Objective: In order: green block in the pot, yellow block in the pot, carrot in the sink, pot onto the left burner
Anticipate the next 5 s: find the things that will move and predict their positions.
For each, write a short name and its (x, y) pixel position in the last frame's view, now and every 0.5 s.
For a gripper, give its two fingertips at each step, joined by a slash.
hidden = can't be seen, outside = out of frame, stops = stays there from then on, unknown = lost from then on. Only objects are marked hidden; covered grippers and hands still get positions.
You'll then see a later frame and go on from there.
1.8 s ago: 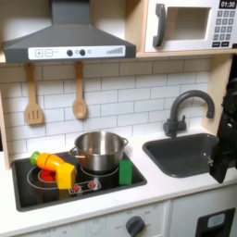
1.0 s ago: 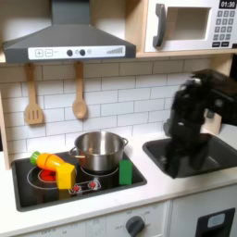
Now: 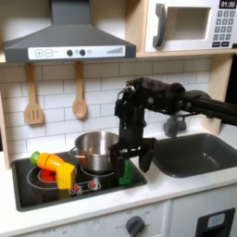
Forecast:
green block: (126, 173) (126, 173) (126, 173) (126, 173) (126, 173) (126, 173) (129, 172) (133, 158) (115, 139) (107, 130) (108, 133)
gripper: (121, 173)/(141, 168) (115, 174)/(135, 170) (113, 175)/(133, 171) (114, 175)/(134, 171) (115, 181)/(134, 177) (117, 179)/(133, 176) (123, 178)/(134, 176) (129, 163)/(139, 160) (107, 141)/(118, 138) (96, 134)/(105, 130) (102, 137)/(111, 134)

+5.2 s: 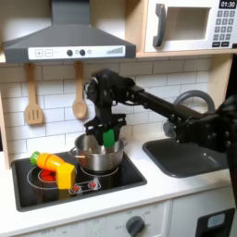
green block: (108, 136) (108, 141) (108, 146) (107, 151) stops
gripper: (102, 140)/(111, 137) (99, 145)/(111, 140) (95, 143)/(113, 137) (94, 138)/(113, 132) (94, 148)/(113, 141) (82, 165)/(102, 155) (68, 178)/(88, 167) (67, 177)/(86, 167) (67, 176)/(87, 167) (61, 180)/(81, 171) (56, 186)/(76, 177)

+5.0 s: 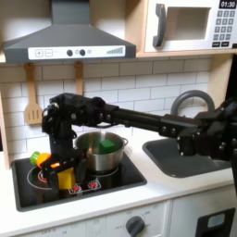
yellow block: (66, 176) (64, 176) (64, 176) (64, 176) (64, 176) (65, 175) (65, 174) (67, 172) (67, 172) (67, 171) (68, 166)
gripper: (56, 186)/(76, 177) (54, 193)/(74, 184) (55, 189)/(75, 180) (56, 188)/(76, 178) (55, 188)/(74, 178) (57, 186)/(77, 177) (57, 184)/(77, 176) (60, 180)/(80, 172) (58, 179)/(77, 171) (59, 178)/(74, 171) (61, 177)/(76, 170)

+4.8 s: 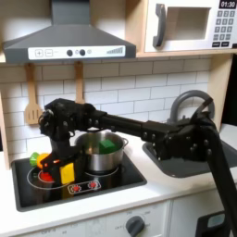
yellow block: (67, 171) (71, 159) (79, 146) (89, 136) (93, 135) (94, 143) (96, 151) (96, 154) stops
gripper: (60, 178)/(74, 171) (63, 165)/(77, 158) (72, 153)/(86, 146) (82, 139)/(97, 134) (86, 139)/(101, 134) (86, 145)/(100, 140) (84, 146)/(103, 140) (85, 140)/(103, 133) (72, 137)/(87, 126) (61, 154)/(74, 142) (53, 157)/(65, 147)

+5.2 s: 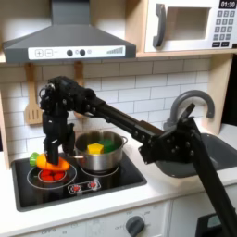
green block: (107, 150) (107, 148) (109, 152) stops
orange toy carrot: (49, 162) (49, 163) (49, 162) (49, 162) (49, 162) (49, 162) (49, 163) (48, 163) (47, 164) (47, 165) (46, 166)
gripper: (53, 161)/(64, 150) (51, 162)/(63, 152) (53, 160)/(65, 148) (51, 152)/(63, 140) (48, 156)/(59, 145) (46, 162)/(57, 151) (45, 164)/(56, 152) (44, 164)/(54, 152) (43, 171)/(54, 159) (45, 175)/(55, 164) (47, 174)/(55, 165)

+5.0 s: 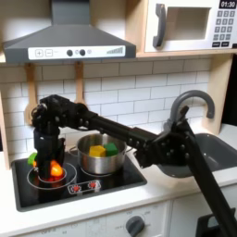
orange toy carrot: (46, 166) (55, 157) (64, 149) (73, 141) (93, 136) (116, 136) (139, 137) (159, 138) (169, 144) (174, 149) (175, 152)
gripper: (47, 174)/(55, 165) (54, 167)/(63, 159) (58, 157)/(67, 149) (71, 148)/(81, 141) (91, 143)/(101, 136) (118, 146)/(129, 140) (137, 144)/(149, 139) (154, 145)/(165, 141) (165, 150)/(176, 146) (169, 157)/(180, 153) (170, 167)/(181, 163)

